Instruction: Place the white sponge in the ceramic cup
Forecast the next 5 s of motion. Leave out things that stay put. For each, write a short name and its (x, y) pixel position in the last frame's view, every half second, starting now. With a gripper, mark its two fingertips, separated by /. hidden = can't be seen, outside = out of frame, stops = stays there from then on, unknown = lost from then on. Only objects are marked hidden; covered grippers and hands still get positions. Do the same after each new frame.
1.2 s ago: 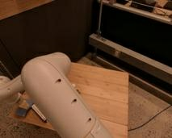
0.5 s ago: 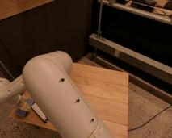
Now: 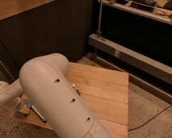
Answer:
pale blue-white sponge: (24, 108) (24, 109) (21, 103) (17, 96) (16, 88) (23, 81) (30, 77) (36, 77) (41, 80) (44, 82) (45, 84)
robot's right gripper: (26, 115)/(12, 108) (22, 114)/(15, 110) (10, 110)/(9, 109) (2, 99)/(1, 99) (8, 90)/(8, 89) (16, 81)/(16, 80) (26, 77)/(25, 76) (32, 78)/(32, 77) (37, 81)/(36, 80) (39, 83)/(38, 82) (39, 85)/(39, 84)

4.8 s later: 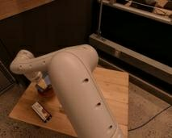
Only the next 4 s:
pale blue-white sponge: (44, 84) (45, 86) (45, 87) (45, 89) (44, 89) (45, 88) (45, 88) (46, 88) (46, 89)
robot's right gripper: (39, 84)/(38, 84) (40, 86)/(40, 86) (39, 89)/(39, 88) (39, 90)/(38, 89) (43, 91)/(34, 85) (44, 91)/(33, 81) (45, 90)/(33, 80) (38, 89)/(25, 78) (36, 85)/(24, 72)

